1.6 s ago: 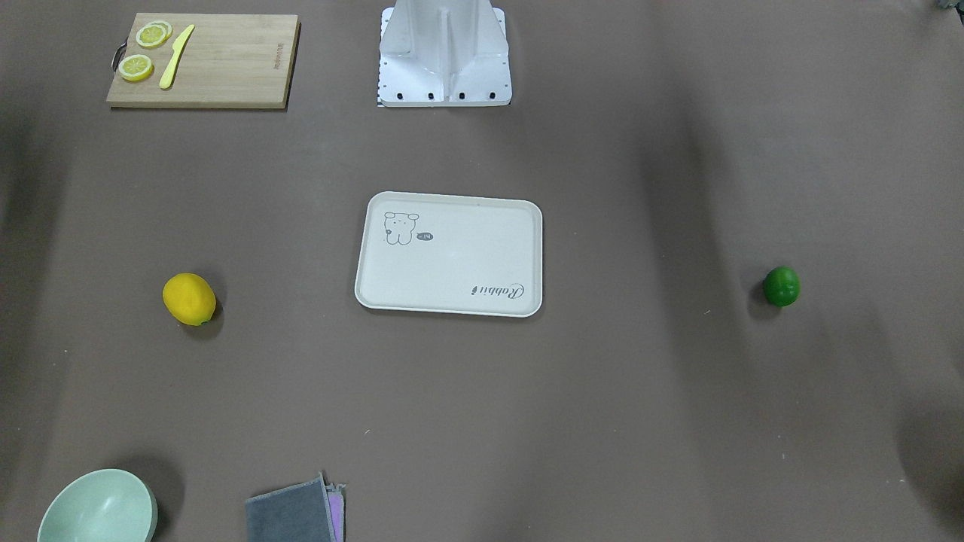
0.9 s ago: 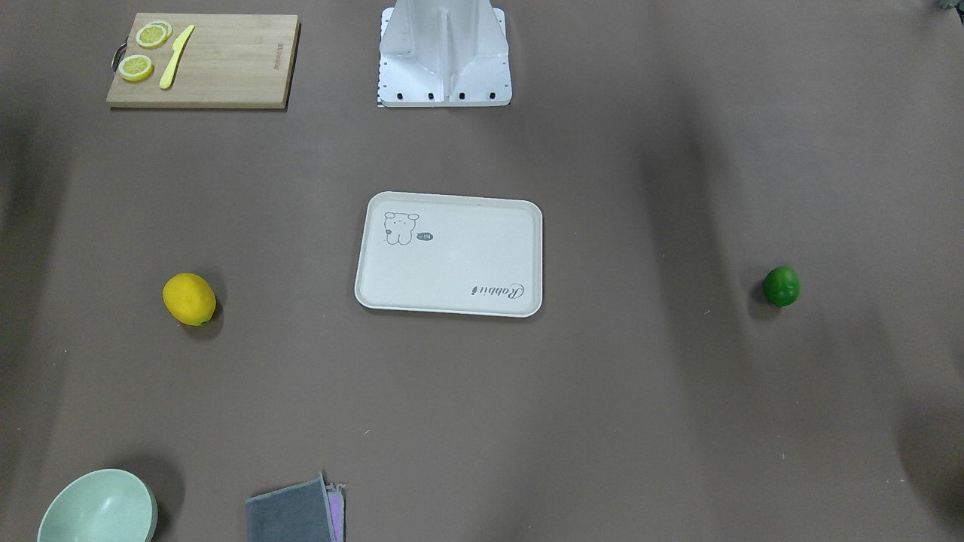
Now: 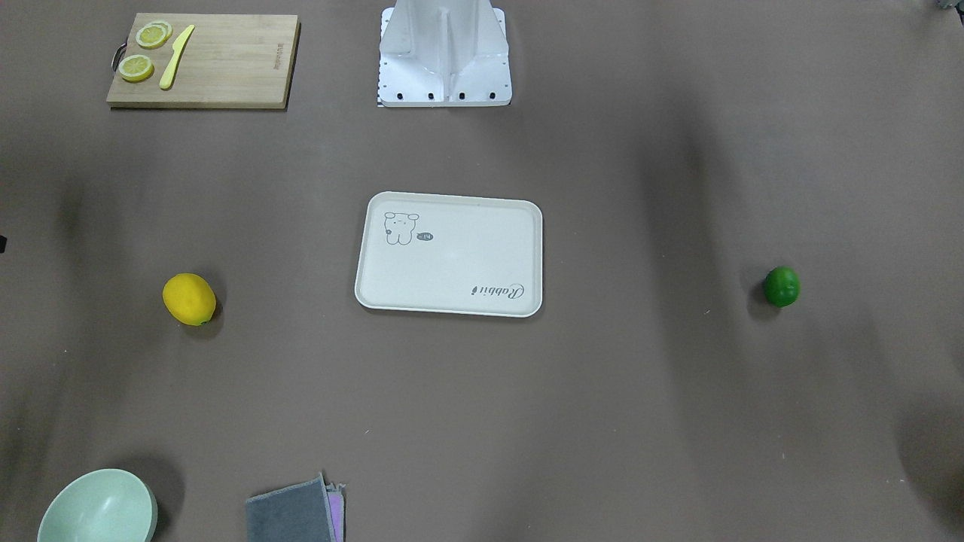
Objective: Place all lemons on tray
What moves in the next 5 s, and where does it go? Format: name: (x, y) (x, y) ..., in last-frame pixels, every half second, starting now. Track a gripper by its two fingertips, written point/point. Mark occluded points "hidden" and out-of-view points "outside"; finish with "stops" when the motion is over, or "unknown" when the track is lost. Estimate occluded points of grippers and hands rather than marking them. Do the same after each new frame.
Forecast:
yellow lemon: (190, 298) (190, 298) (190, 298) (190, 298) (190, 298) (190, 301) (190, 302) (191, 303) (209, 302) (248, 299) (295, 285)
green lime-like lemon: (780, 286) (780, 286) (780, 286) (780, 286) (780, 286) (780, 286) (774, 281) (766, 274) (711, 261) (597, 240) (519, 248)
robot's left gripper: outside (944, 241)/(889, 243) (840, 304)/(786, 298) (828, 317)/(776, 308) (815, 311)/(765, 303) (792, 297)/(744, 290) (784, 288)/(738, 281) (771, 280)/(743, 277) (738, 258)/(709, 254) (609, 239)/(582, 225) (510, 262)/(485, 247)
robot's right gripper: outside (79, 261)/(9, 275) (151, 272)/(88, 292) (176, 274)/(116, 294) (182, 293)/(125, 315) (192, 296)/(135, 319) (194, 299)/(139, 321) (189, 303)/(149, 319) (211, 303)/(171, 322) (253, 297)/(216, 323) (301, 281)/(269, 312)

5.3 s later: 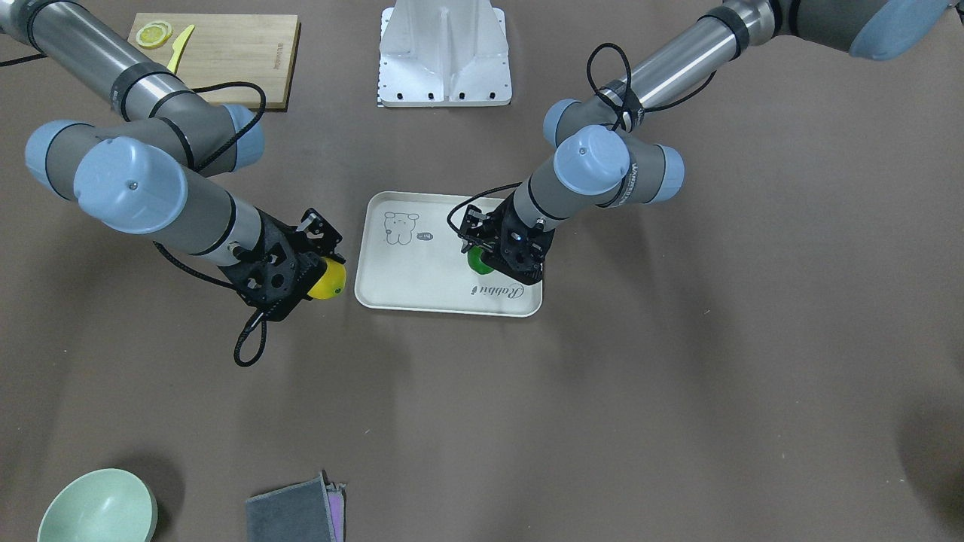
yellow lemon: (321, 277) (350, 266) (377, 256) (385, 258) (393, 260) stops
robot's left gripper: (489, 265)/(464, 251) (488, 260)/(461, 248) (529, 233)/(481, 215) (613, 223)/(557, 212) (795, 248)/(725, 234) outside/(890, 222) outside/(935, 208) outside/(962, 199) outside stops
robot's right gripper: (324, 273)/(294, 305) (359, 260)/(332, 293) (378, 253)/(354, 286) (387, 250)/(364, 281) (391, 248)/(358, 293) (347, 275)/(305, 322) (235, 274)/(180, 314) (80, 288)/(9, 318) outside outside outside

